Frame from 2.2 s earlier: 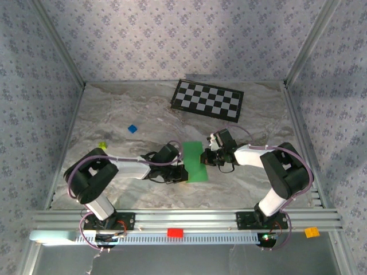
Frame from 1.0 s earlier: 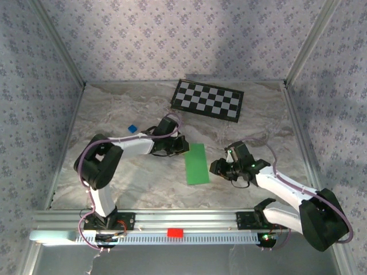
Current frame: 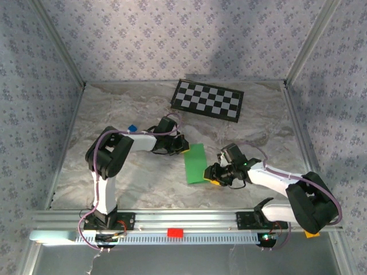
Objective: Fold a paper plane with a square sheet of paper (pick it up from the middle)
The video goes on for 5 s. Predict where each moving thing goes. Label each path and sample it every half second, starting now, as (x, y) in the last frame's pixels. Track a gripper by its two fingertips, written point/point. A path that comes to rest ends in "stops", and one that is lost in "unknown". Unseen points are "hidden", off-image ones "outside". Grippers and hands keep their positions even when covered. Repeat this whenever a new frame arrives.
robot's left gripper: (189, 150)/(189, 149) (190, 149)/(190, 149) (191, 149)/(192, 149) (190, 147)/(195, 145) (180, 138)/(188, 137) (175, 146)/(182, 146) (175, 145)/(182, 145) (182, 154)/(189, 157) (192, 169)/(200, 178) (199, 172)/(206, 183) (198, 172)/(206, 185)
robot's right gripper: (204, 178)/(211, 181) (201, 172)/(206, 175) (200, 166)/(204, 170) (202, 166)/(203, 167) (200, 163)/(201, 164) (198, 160)/(200, 161) (202, 163)/(202, 163) stops

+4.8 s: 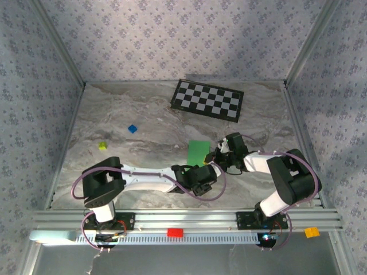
robot's left gripper: (199, 173)/(206, 185) (198, 171)/(206, 184) (200, 174)/(203, 179) (201, 175)/(201, 176) (198, 172)/(198, 172) (197, 173)/(199, 175) (198, 174)/(198, 174) (198, 172)/(198, 172) (203, 168)/(203, 168) (204, 165)/(204, 165) (199, 165)/(199, 165)
robot's right gripper: (204, 162)/(204, 162) (204, 161)/(204, 162) (204, 161)/(204, 161) (203, 161)/(204, 162) (203, 161)/(204, 162) (203, 161)/(204, 162) (203, 161)/(204, 161) (207, 157)/(211, 160) (217, 161)/(219, 162) (217, 165)/(217, 165) (203, 174)/(204, 174)

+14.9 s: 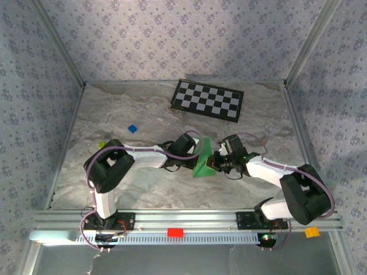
robot's left gripper: (195, 162)/(195, 162) (195, 162)/(195, 162) (195, 162)/(195, 162) (195, 162)/(195, 162) (196, 162)/(196, 162) (196, 162)/(196, 162) (196, 162)/(196, 162) (196, 162)/(196, 162) (196, 162)/(196, 162) (190, 157)/(195, 158) (204, 165)/(204, 165)
robot's right gripper: (206, 164)/(206, 164) (200, 161)/(200, 161) (200, 166)/(200, 166) (202, 158)/(202, 158) (205, 160)/(205, 160) (207, 157)/(207, 157) (213, 155)/(213, 155) (208, 152)/(208, 152) (205, 159)/(205, 159) stops

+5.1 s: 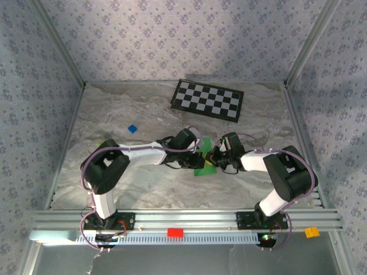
robot's left gripper: (204, 166)/(204, 166) (205, 168)/(205, 168) (202, 170)/(202, 170) (200, 171)/(201, 171) (204, 170)/(204, 170) (200, 174)/(201, 175) (198, 176)/(198, 176) (198, 174)/(199, 174) stops

